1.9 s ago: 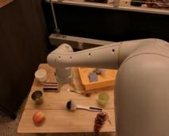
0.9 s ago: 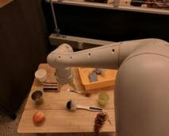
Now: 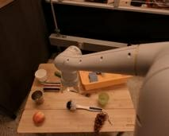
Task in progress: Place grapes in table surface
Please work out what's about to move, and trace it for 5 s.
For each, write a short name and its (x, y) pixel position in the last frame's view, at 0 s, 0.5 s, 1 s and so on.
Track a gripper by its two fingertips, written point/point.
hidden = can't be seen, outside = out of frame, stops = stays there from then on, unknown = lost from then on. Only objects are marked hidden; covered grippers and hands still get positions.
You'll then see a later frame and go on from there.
robot's right gripper: (61, 91)/(78, 90) (72, 96)/(90, 98) (77, 102)/(94, 104) (77, 101)/(94, 104) (81, 103)/(98, 108) (84, 110)/(101, 116) (87, 113)/(105, 119) (93, 114)/(111, 121) (98, 114)/(115, 121) (98, 113)/(115, 120) (96, 112)/(113, 118)

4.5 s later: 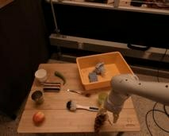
bunch of dark red grapes: (100, 121) (100, 121) (100, 121) (100, 121) (100, 121) (100, 121) (100, 121) (100, 122) (100, 123) (98, 123) (97, 120)
robot's right gripper: (98, 113)/(115, 120) (96, 112)/(113, 118) (94, 111)/(110, 117) (94, 111)/(110, 117) (94, 112)/(110, 119) (94, 113)/(109, 120) (92, 115)/(107, 121) (93, 115)/(106, 121) (99, 118)/(101, 119) (98, 117)/(100, 117) (98, 115)/(99, 116)

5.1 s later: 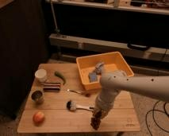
bunch of dark red grapes: (97, 120) (103, 115) (108, 108) (117, 108) (123, 109) (123, 108) (123, 107) (122, 107) (120, 109) (116, 112) (116, 111)
robot's right gripper: (98, 114)/(99, 115) (103, 110)/(104, 111) (111, 103)/(112, 103) (120, 103)/(121, 103) (127, 104)/(128, 104) (126, 104)/(128, 105) (125, 104)/(126, 105) (122, 103)/(127, 106) (116, 101)/(131, 111) (113, 101)/(131, 113) (113, 101)/(131, 113)

